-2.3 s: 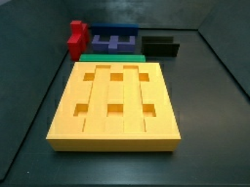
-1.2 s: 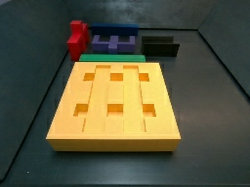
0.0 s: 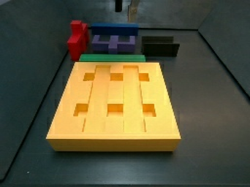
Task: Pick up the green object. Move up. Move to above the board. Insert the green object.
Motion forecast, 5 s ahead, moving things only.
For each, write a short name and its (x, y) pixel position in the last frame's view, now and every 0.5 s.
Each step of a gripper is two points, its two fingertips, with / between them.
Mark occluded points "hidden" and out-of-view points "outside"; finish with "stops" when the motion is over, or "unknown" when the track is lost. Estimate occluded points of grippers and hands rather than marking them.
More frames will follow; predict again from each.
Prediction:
green rectangular bar: (112, 61) (112, 61) (112, 61) (112, 61) (112, 61) (112, 61) (112, 60) (112, 59) (113, 58) (113, 57) (114, 50)
robot gripper: (132, 22)/(118, 12) (124, 36)/(118, 24) (117, 50)/(117, 37) (114, 59)/(114, 46) (111, 64)/(112, 50) (110, 69)/(111, 55) (109, 69)/(109, 58) (108, 69)/(108, 60) (109, 67)/(109, 58) (110, 65)/(110, 56) (111, 57)/(111, 49)

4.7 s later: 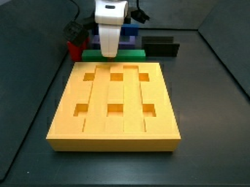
green rectangular bar: (114, 57) (114, 46) (113, 9) hidden hidden hidden hidden hidden (83, 2) (85, 16) (92, 44)
robot gripper: (111, 64)/(111, 56) (111, 53)/(111, 44) (109, 13)/(109, 8) outside outside outside outside outside outside (105, 30)/(77, 30) (108, 49)/(82, 48)

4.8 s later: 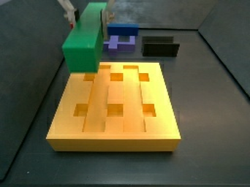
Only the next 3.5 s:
green rectangular bar: (89, 34) (98, 59) (99, 75) (98, 83) (98, 91) (95, 95) stops
robot gripper: (106, 40)/(79, 39) (112, 62)/(87, 62) (112, 76)/(88, 76) (110, 84)/(87, 84) (111, 91)/(88, 91) (107, 96)/(85, 95) stops

